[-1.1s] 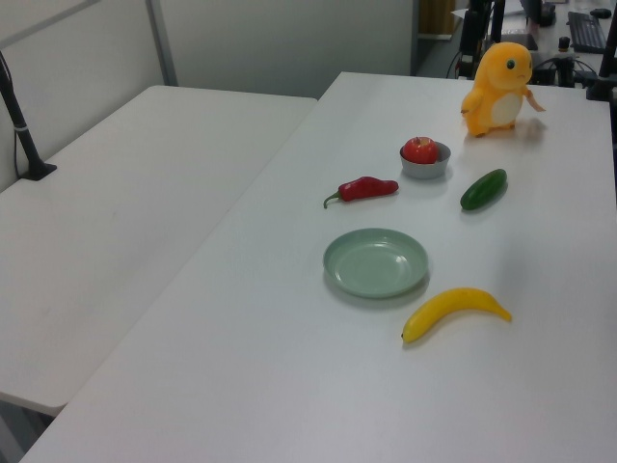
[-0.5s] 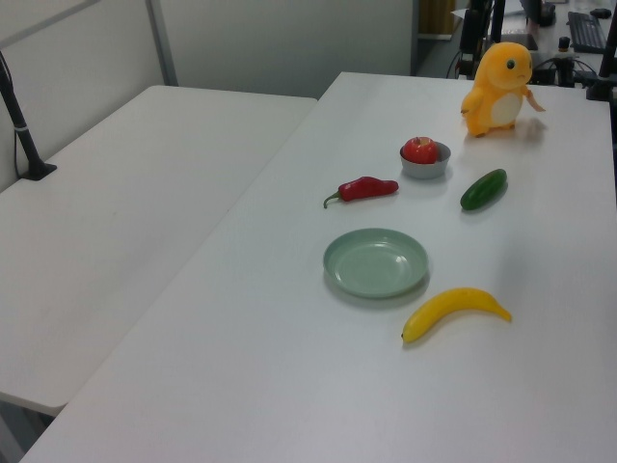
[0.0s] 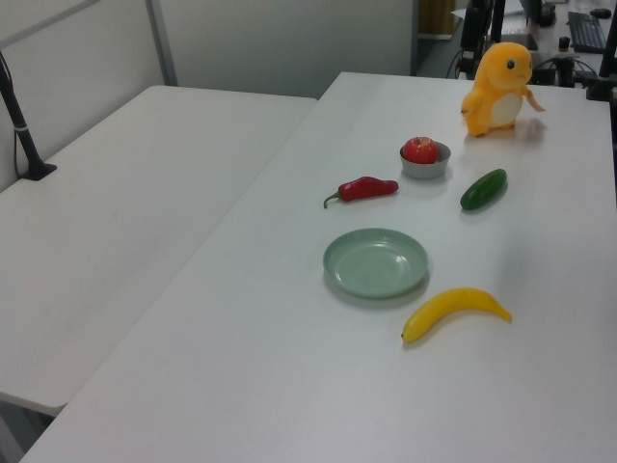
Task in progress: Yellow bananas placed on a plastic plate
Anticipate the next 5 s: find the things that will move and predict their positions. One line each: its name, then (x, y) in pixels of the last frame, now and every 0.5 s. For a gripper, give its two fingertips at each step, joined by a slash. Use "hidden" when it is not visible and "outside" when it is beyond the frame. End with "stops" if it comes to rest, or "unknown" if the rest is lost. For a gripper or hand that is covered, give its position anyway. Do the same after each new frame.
yellow banana: (451, 307) (451, 307) (451, 307) (451, 307) (451, 307) (451, 307) (451, 307) (449, 306) (445, 301) (424, 265) (389, 229)
gripper: (475, 59)/(466, 73) (477, 67)/(482, 80) (486, 120)/(501, 133) (487, 160)/(509, 176) (475, 211)/(494, 233) (456, 264)/(469, 291) (448, 281)/(461, 310) (454, 298)/(459, 309) (454, 297)/(459, 308) (438, 260)/(440, 270) (407, 226)/(405, 235)

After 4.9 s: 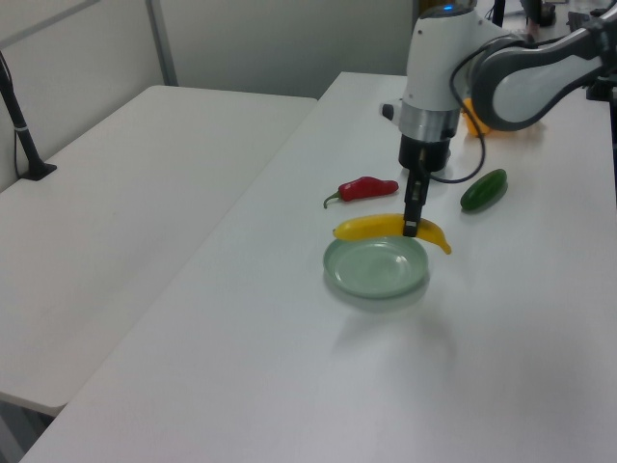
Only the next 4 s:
yellow banana: (391, 229) (375, 235) (373, 251) (374, 258) stops
gripper: (410, 227)/(408, 236) (394, 235)/(390, 243) (393, 246)/(389, 257) (392, 230)/(381, 254) (400, 172)/(385, 192) (460, 91)/(441, 106) (483, 70)/(460, 84) (459, 58)/(447, 73) (467, 60)/(458, 76)

